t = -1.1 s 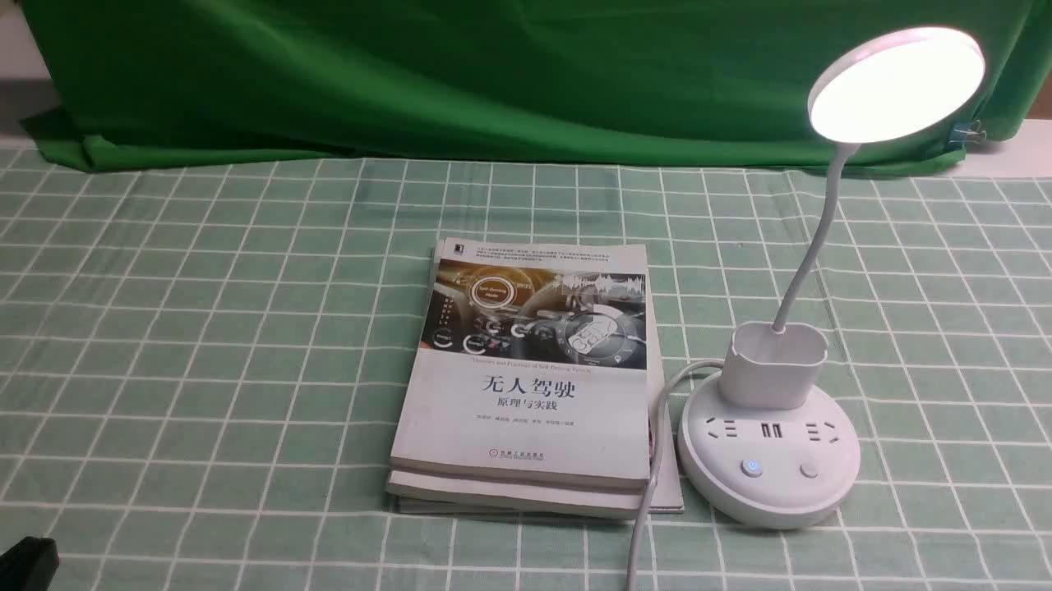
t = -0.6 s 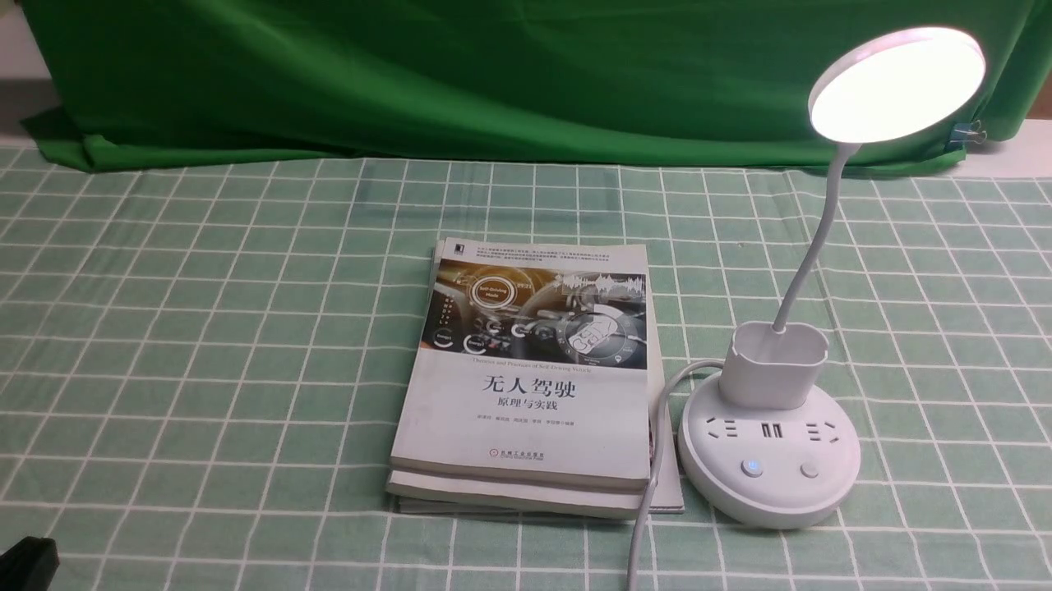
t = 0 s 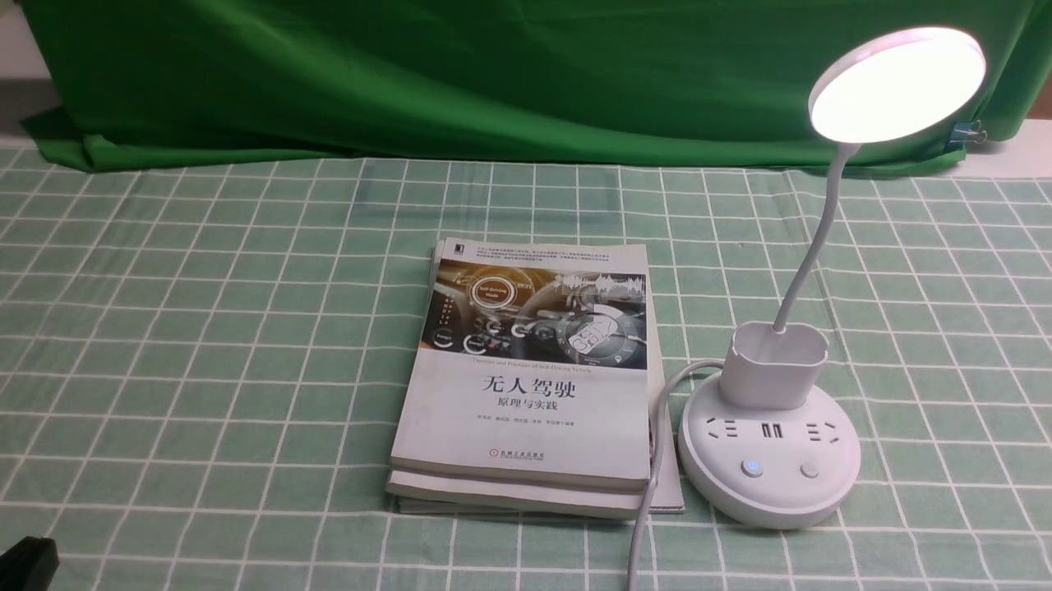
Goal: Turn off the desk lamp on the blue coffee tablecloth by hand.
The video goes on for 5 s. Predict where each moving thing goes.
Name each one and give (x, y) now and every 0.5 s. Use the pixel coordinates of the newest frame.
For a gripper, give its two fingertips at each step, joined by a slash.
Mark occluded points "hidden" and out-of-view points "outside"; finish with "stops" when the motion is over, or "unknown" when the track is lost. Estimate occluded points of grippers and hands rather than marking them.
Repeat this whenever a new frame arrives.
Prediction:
robot's right gripper: outside outside (934, 444)/(940, 443) (813, 437)/(817, 436) (802, 454)/(806, 453) (810, 430)/(814, 429) (804, 461)/(808, 460) (825, 410)/(829, 409) (934, 466)/(940, 465) (1004, 458)/(1010, 457) outside

